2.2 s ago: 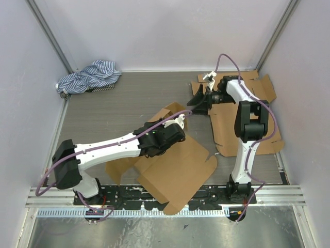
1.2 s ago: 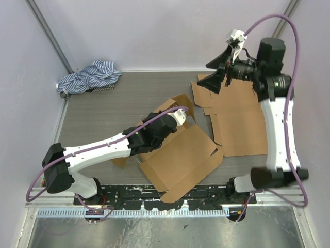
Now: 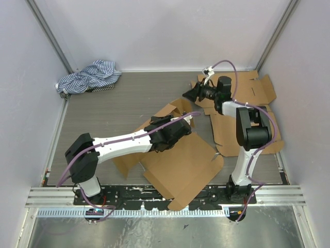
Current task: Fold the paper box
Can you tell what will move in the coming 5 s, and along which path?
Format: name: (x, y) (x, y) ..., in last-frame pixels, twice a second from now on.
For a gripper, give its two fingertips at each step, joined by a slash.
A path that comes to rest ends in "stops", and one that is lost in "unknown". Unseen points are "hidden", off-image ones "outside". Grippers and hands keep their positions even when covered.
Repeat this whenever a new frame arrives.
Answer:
robot's left gripper: (153, 118)/(153, 118) (153, 117)/(153, 117) (152, 119)/(152, 119) (155, 121)/(155, 121) (155, 122)/(155, 122) (157, 125)/(157, 125) (157, 124)/(157, 124) (156, 126)/(156, 126) (157, 127)/(157, 127) (151, 125)/(151, 125) (151, 125)/(151, 125)
robot's right gripper: (183, 95)/(187, 92) (182, 108)/(186, 105) (182, 115)/(186, 110) (181, 122)/(185, 116) (182, 122)/(186, 114) (180, 125)/(184, 116) (179, 126)/(184, 118) (179, 125)/(184, 117) (175, 127)/(179, 119) (176, 125)/(181, 117) (176, 124)/(180, 115)

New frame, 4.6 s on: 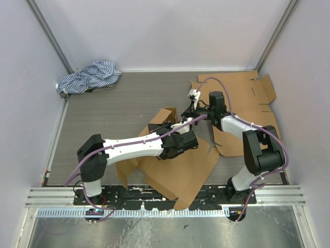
robot's left gripper: (150, 125)/(150, 125) (151, 125)/(151, 125) (150, 126)/(150, 126) (150, 127)/(150, 127) (148, 126)/(148, 126) (147, 127)/(147, 127) (148, 128)/(148, 128) (150, 127)/(150, 127) (151, 127)/(151, 128) (148, 129)/(150, 131) (148, 129)/(151, 133)
robot's right gripper: (177, 124)/(181, 116) (176, 123)/(180, 115) (175, 123)/(179, 115) (176, 124)/(178, 115) (177, 124)/(178, 116) (175, 124)/(176, 115) (169, 127)/(170, 117) stops

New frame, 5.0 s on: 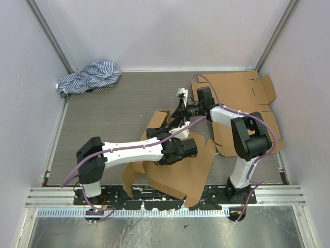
brown cardboard box: (169, 158) (169, 158) (169, 158) (170, 157) (168, 156) (168, 155) (168, 154) (168, 154) (158, 151) (151, 144) (149, 142)
robot's left gripper: (148, 129)/(151, 133) (148, 129)/(151, 133) (148, 129)/(151, 132) (149, 130)/(153, 134) (149, 131)/(153, 135) (149, 131)/(153, 135) (149, 131)/(153, 135) (148, 129)/(151, 133) (143, 114)/(146, 116) (136, 100)/(147, 104) (137, 102)/(145, 104)
robot's right gripper: (169, 126)/(171, 117) (169, 125)/(170, 116) (166, 126)/(168, 116) (166, 126)/(168, 117) (165, 123)/(167, 116) (164, 127)/(166, 116) (164, 124)/(165, 114) (167, 116)/(167, 116) (179, 115)/(179, 115) (185, 116)/(185, 116) (184, 117)/(184, 117)

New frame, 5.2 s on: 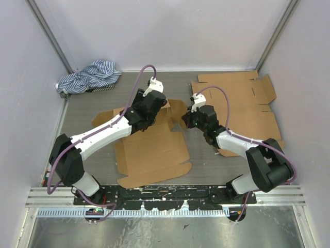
brown cardboard box: (147, 142) (147, 142) (147, 143) (147, 144) (147, 144) (147, 144) (147, 144) (146, 145) (146, 145) (148, 145) (153, 148)
robot's left gripper: (136, 101)/(144, 103) (126, 91)/(135, 93) (127, 98)/(134, 99) (127, 97)/(134, 98) (131, 98)/(137, 99) stops
robot's right gripper: (183, 117)/(183, 117) (183, 117)/(183, 117) (180, 118)/(180, 118) (178, 117)/(179, 117) (174, 122)/(179, 119) (186, 100)/(192, 97) (182, 108)/(187, 105) (177, 114)/(179, 109) (168, 118)/(170, 112) (164, 118)/(167, 112) (165, 112)/(166, 111)

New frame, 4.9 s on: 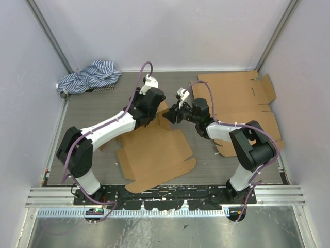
brown cardboard box: (150, 146) (161, 152) (155, 148) (158, 150) (160, 154) (161, 154) (161, 154) (161, 155) (160, 154) (158, 149) (161, 148)
robot's left gripper: (132, 99)/(138, 100) (134, 101)/(140, 103) (128, 98)/(136, 100) (109, 98)/(118, 97) (106, 119)/(114, 116) (105, 129)/(113, 127) (104, 131)/(112, 128) (104, 133)/(112, 130) (104, 134)/(111, 131) (103, 134)/(111, 131) (107, 132)/(117, 129)
robot's right gripper: (162, 115)/(166, 111) (164, 114)/(165, 114) (173, 114)/(174, 114) (183, 105)/(184, 105) (183, 118)/(184, 118) (180, 121)/(189, 120) (182, 126)/(187, 126) (184, 126)/(184, 126) (182, 128)/(187, 127) (184, 126)/(185, 126) (188, 126)/(189, 127)

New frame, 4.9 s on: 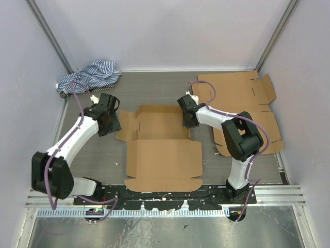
brown cardboard box: (161, 148) (163, 149) (164, 150) (165, 150) stops
robot's left gripper: (107, 133)/(117, 130) (112, 128)/(121, 124) (115, 131)/(123, 128) (119, 129)/(120, 129) (124, 123)/(124, 123) (132, 127)/(137, 125) (131, 123)/(136, 121) (108, 118)/(113, 114) (107, 137)/(111, 134) (116, 134)/(120, 131) (127, 134)/(130, 131)

